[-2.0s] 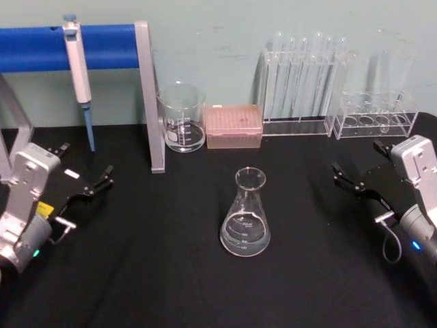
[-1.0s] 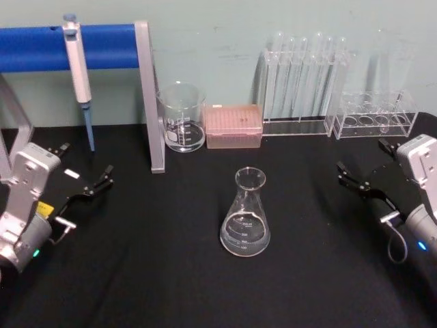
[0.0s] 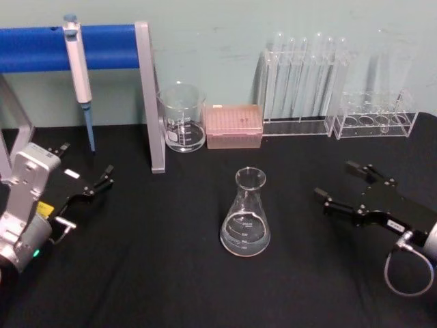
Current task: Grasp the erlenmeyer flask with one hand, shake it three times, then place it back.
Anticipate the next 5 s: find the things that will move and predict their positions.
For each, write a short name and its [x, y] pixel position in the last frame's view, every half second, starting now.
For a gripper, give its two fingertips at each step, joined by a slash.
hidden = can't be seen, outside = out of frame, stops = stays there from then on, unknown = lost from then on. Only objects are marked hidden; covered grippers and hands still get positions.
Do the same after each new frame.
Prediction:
robot's right gripper: [319, 194]/[349, 168] [285, 205]/[309, 174] [260, 212]/[281, 180] [250, 211]/[270, 180] [244, 208]/[263, 177] [240, 207]/[259, 176] [239, 210]/[258, 177] [239, 209]/[258, 177] [239, 209]/[259, 177] [239, 208]/[258, 177] [243, 201]/[253, 183]

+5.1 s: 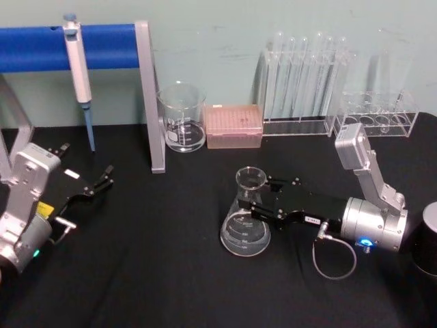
glass erlenmeyer flask: [247, 217] [247, 217] [248, 205] [276, 161] [302, 140] [300, 139] [264, 154] [224, 171] [236, 160] [292, 137] [304, 133]
robot's right gripper: [244, 200]/[253, 184] [244, 199]/[253, 185] [247, 186]/[257, 172] [278, 141]/[293, 129] [310, 117]/[329, 108] [307, 119]/[325, 109] [258, 135]/[272, 120] [222, 156]/[233, 138] [232, 144]/[245, 127] [298, 114]/[315, 101] [349, 108]/[367, 98]

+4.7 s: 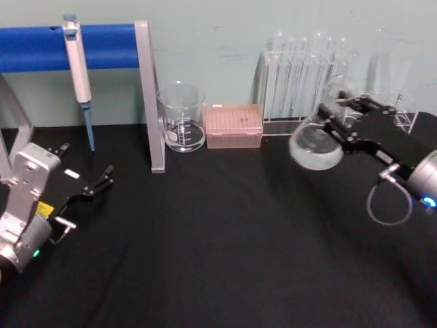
glass erlenmeyer flask: [322, 127] [291, 137] [260, 146] [239, 152] [258, 141] [297, 134] [311, 134] [275, 146] [247, 159] [242, 162] [242, 170]
robot's right gripper: [326, 109]/[343, 98] [343, 109]/[361, 99] [280, 120]/[295, 107] [232, 138]/[244, 122] [253, 126]/[266, 111] [317, 111]/[332, 100] [317, 115]/[332, 104] [273, 128]/[287, 115] [246, 142]/[258, 128] [242, 144]/[253, 129] [241, 151]/[252, 136]

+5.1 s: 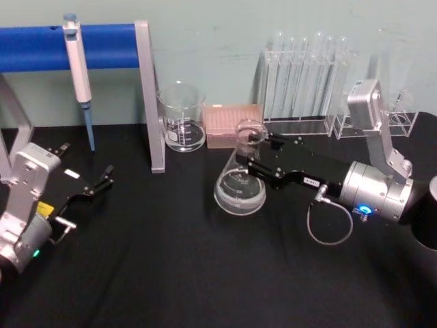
glass erlenmeyer flask: [242, 172] [243, 183] [243, 195] [243, 204] stops
robot's right gripper: [242, 154]/[253, 140] [242, 174]/[252, 160] [241, 183]/[251, 169] [240, 186]/[250, 172] [241, 187]/[250, 174] [241, 187]/[251, 173] [241, 187]/[250, 174] [239, 189]/[251, 172] [235, 195]/[256, 166] [236, 195]/[256, 166] [242, 203]/[262, 173]

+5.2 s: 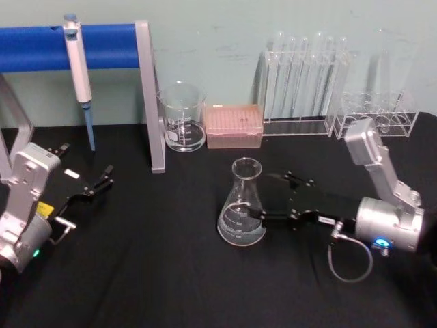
robot's right gripper: [253, 209]/[273, 179] [294, 191]/[321, 168] [311, 136]/[347, 120] [312, 150]/[350, 136] [314, 159]/[352, 147] stops

